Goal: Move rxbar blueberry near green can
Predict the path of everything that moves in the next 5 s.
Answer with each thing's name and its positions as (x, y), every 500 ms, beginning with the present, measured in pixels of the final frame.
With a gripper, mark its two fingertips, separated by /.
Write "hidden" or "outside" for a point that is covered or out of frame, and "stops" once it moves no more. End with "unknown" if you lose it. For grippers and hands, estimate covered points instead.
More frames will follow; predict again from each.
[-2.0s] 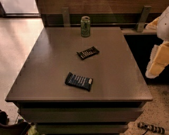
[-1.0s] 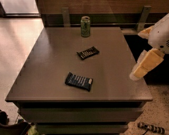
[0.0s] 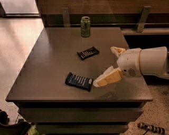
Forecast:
blue RXBAR snack bar: (79, 81) (79, 81) (79, 81) (79, 81) (79, 82) (78, 82) (77, 82) (75, 84) (74, 86) (72, 87) (72, 87)
white and yellow robot gripper: (95, 84)/(111, 49) (89, 84)/(107, 48) (88, 84)/(106, 47) (81, 92)/(98, 56) (77, 96)/(93, 62) (74, 98)/(88, 66) (71, 99)/(83, 71) (71, 99)/(80, 74) (71, 99)/(77, 78) (70, 99)/(75, 80) (70, 99)/(75, 80)

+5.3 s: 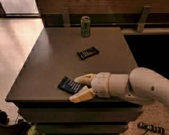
blue RXBAR snack bar: (72, 87) (72, 87) (72, 87) (72, 87) (72, 87) (72, 84) (71, 83) (71, 81) (72, 81) (72, 81) (75, 74)
white and yellow robot gripper: (70, 99)/(75, 80) (70, 99)/(75, 80) (70, 99)/(76, 79) (70, 100)/(81, 73) (69, 102)/(86, 67) (70, 91)/(79, 73) (70, 87)/(75, 76) (71, 85)/(73, 79) (71, 84)/(73, 80) (72, 82)/(73, 79) (73, 72)/(74, 69)

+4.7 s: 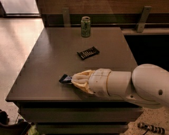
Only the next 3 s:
blue RXBAR snack bar: (72, 80) (76, 69) (80, 55) (85, 48) (90, 59) stops
white and yellow robot gripper: (72, 81)/(73, 78) (74, 66)/(75, 64) (78, 49)/(79, 46) (83, 33)/(84, 31) (87, 19)/(88, 17) (87, 19)/(88, 17) (86, 18)/(87, 16)

